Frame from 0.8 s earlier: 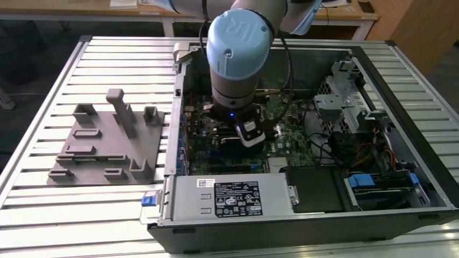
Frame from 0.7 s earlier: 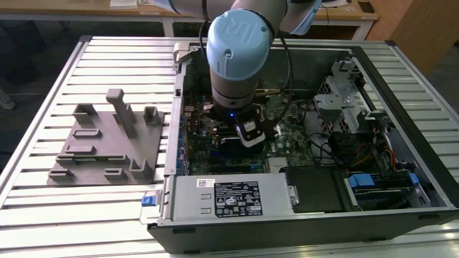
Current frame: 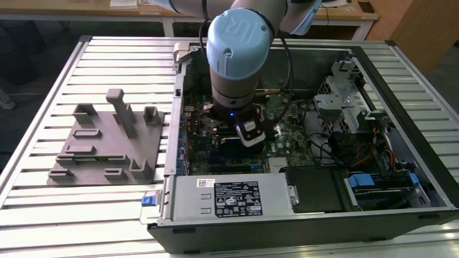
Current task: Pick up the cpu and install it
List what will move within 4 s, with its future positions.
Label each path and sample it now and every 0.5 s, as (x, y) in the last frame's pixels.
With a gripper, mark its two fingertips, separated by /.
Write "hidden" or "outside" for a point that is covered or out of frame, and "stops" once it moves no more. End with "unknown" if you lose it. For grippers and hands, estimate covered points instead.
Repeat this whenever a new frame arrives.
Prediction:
gripper: (230, 127)/(230, 127) (230, 123)/(230, 123) (231, 117)/(231, 117) (231, 117)/(231, 117) (232, 118)/(232, 118) (233, 116)/(233, 116) (235, 115)/(235, 115) (238, 114)/(238, 114) (243, 114)/(243, 114)

